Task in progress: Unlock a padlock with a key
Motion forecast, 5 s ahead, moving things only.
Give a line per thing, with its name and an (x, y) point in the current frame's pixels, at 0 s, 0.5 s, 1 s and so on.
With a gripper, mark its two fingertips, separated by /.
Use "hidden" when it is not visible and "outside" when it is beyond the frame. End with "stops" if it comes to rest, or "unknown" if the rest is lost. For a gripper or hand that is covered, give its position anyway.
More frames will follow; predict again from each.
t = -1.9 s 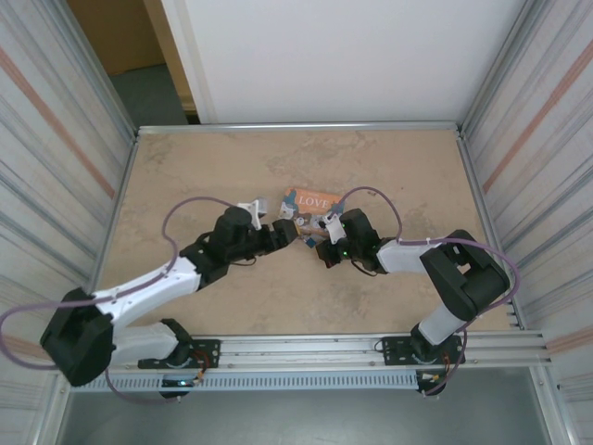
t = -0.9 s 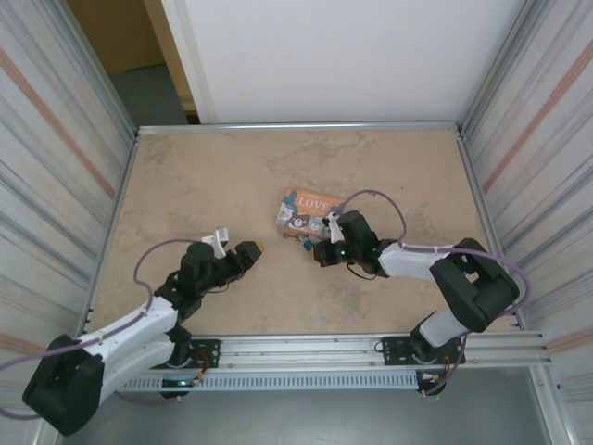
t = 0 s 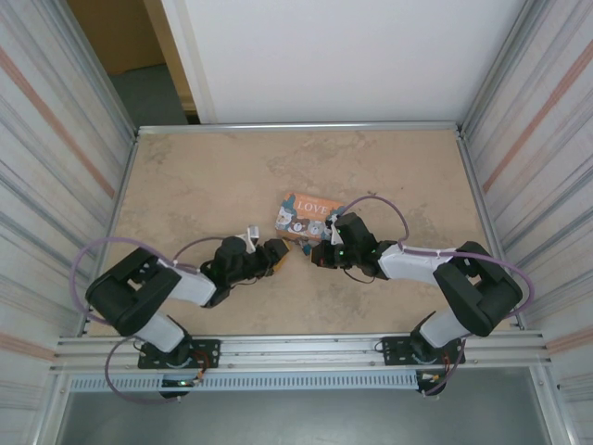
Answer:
orange LOVE tin box: (308, 218) (308, 218) (308, 218) (309, 218) (311, 219) (310, 223) (306, 230) (304, 234) stops
small blue padlock: (306, 248) (306, 248) (307, 248) (308, 248) (308, 248) (303, 250) (295, 254) (291, 257) stops
small silver key: (311, 254) (311, 254) (311, 254) (311, 255) (309, 258) (303, 257) (295, 261) (291, 264) hidden hidden hidden
robot's left gripper: (287, 252)/(291, 244) (297, 250)/(300, 243) (304, 247)/(307, 241) (308, 245)/(309, 242) (309, 245)/(309, 243) (304, 243)/(305, 241) (294, 246)/(295, 244) (293, 252)/(293, 250) (287, 255)/(288, 252) stops
robot's right gripper: (310, 256)/(310, 256) (309, 256)/(309, 256) (309, 255)/(309, 255) (309, 255)/(309, 255) (310, 246)/(316, 248) (325, 239)/(338, 237) (324, 252)/(343, 233) (322, 267)/(336, 235) (316, 278)/(324, 246) (309, 277)/(312, 255) (299, 271)/(301, 256)

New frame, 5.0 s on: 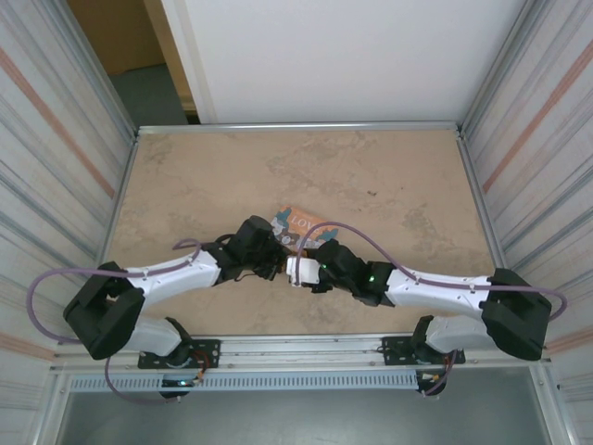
orange LOVE tin box: (303, 235) (303, 234) (304, 234) (304, 234) (304, 234) (304, 233) (304, 232) (304, 232) (305, 228) (309, 223) (311, 222)
small blue padlock: (290, 258) hidden hidden hidden hidden hidden hidden (292, 256) (297, 252) (304, 249) (306, 249)
robot's left gripper: (290, 256)/(291, 254) (292, 256)/(293, 253) (294, 255)/(295, 253) (294, 255)/(295, 253) (293, 255)/(294, 253) (294, 253)/(295, 251) (291, 252)/(292, 250) (292, 253)/(292, 251) (289, 258)/(294, 247) (263, 242)/(275, 229) (249, 217)/(267, 206)
robot's right gripper: (299, 271)/(301, 256) (294, 268)/(295, 258) (294, 264)/(295, 257) (296, 266)/(298, 259) (295, 262)/(296, 261) (296, 259)/(296, 259) (294, 259)/(294, 259) (294, 260)/(294, 260) (295, 258)/(295, 258) (312, 254)/(312, 254) (316, 253)/(317, 253)

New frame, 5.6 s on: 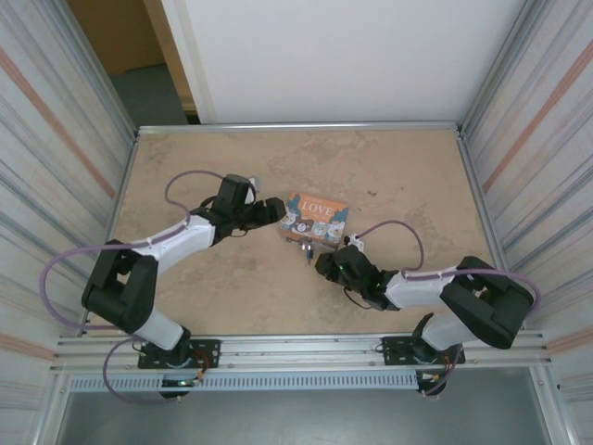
orange LOVE tin box: (314, 221) (314, 221) (314, 221) (309, 219) (304, 218) (299, 216) stops
robot's left gripper: (263, 213)/(282, 207) (274, 214)/(291, 210) (275, 220)/(293, 217) (274, 227)/(293, 223) (272, 242)/(291, 238) (264, 230)/(278, 226) (280, 217)/(285, 215) (285, 214)/(287, 213) stops
robot's right gripper: (319, 260)/(329, 263) (324, 246)/(338, 251) (326, 233)/(340, 237) (317, 214)/(331, 216) (322, 207)/(337, 210) (338, 214)/(354, 217) (325, 236)/(339, 239) (312, 237)/(324, 239) (305, 235)/(317, 237) (302, 236)/(312, 238) (301, 237)/(309, 238)

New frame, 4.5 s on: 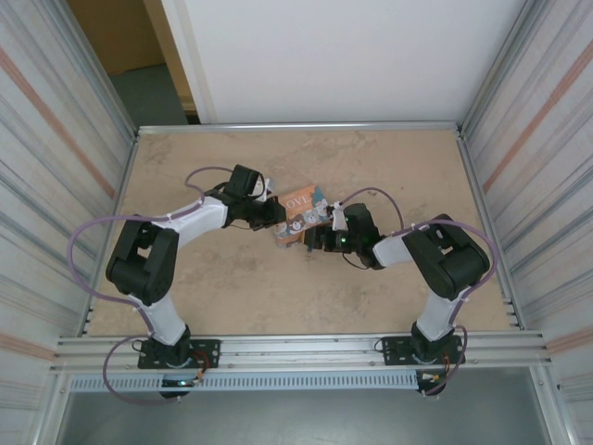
small blue padlock: (309, 246) (309, 246) (309, 246) (310, 244) (312, 243) (316, 238) (322, 229) (337, 233) (352, 236) (356, 266) (358, 290)
small silver key: (309, 257) (307, 256) (306, 255) (307, 254) (309, 253) (312, 248) (318, 236) (334, 240) (350, 244) (356, 275) (359, 301)
robot's left gripper: (286, 217)/(286, 217) (286, 217)/(286, 217) (286, 217)/(286, 217) (286, 217)/(286, 217) (288, 218)/(288, 218) (292, 220)/(292, 220) (293, 220)/(293, 220) (286, 220)/(293, 217) (261, 210)/(275, 208) (218, 235)/(237, 233) (199, 249)/(220, 245)
robot's right gripper: (302, 236)/(312, 238) (301, 237)/(309, 238) (302, 238)/(307, 238) (305, 239)/(306, 239) (310, 238)/(310, 238) (315, 232)/(315, 232) (324, 221)/(324, 221) (339, 215)/(339, 215) (353, 225)/(353, 225) (352, 255)/(352, 255) (353, 283)/(353, 283)

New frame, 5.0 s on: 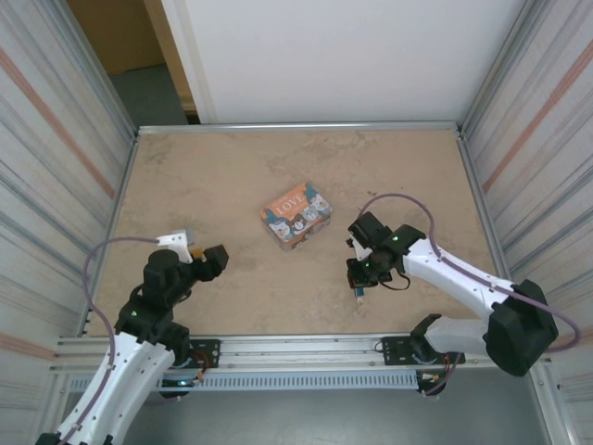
small blue padlock: (358, 290) (346, 295) (341, 296) stops
small silver key: (359, 301) (349, 304) (344, 306) stops
robot's left gripper: (198, 249)/(220, 245) (196, 252)/(219, 247) (196, 252)/(219, 247) (195, 252)/(218, 247) (188, 246)/(214, 240) (170, 242)/(202, 231) (155, 237)/(185, 222) (153, 234)/(184, 221) (157, 227)/(189, 218) (166, 217)/(198, 213) (173, 209)/(204, 208)
robot's right gripper: (352, 283)/(352, 283) (340, 290)/(340, 290) (335, 290)/(336, 290) (332, 289)/(342, 288) (344, 261)/(360, 261) (380, 227)/(404, 233) (403, 214)/(433, 226) (405, 219)/(436, 227) (395, 212)/(426, 215) (390, 211)/(420, 210) (390, 212)/(420, 211)

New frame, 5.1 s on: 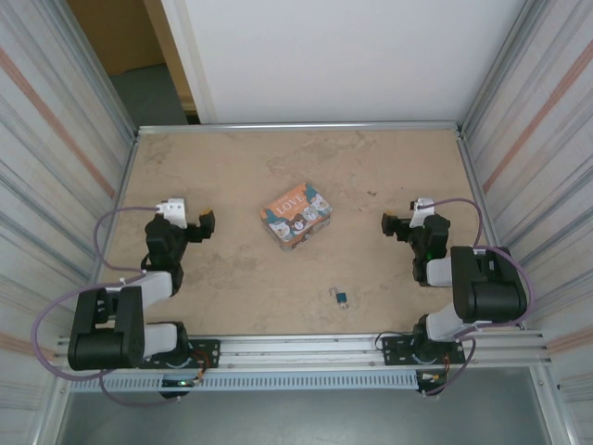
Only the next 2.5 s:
robot's right gripper: (389, 212)/(420, 211) (390, 210)/(420, 210) (390, 210)/(420, 210) (394, 199)/(425, 200) (395, 202)/(425, 205) (396, 202)/(426, 205)

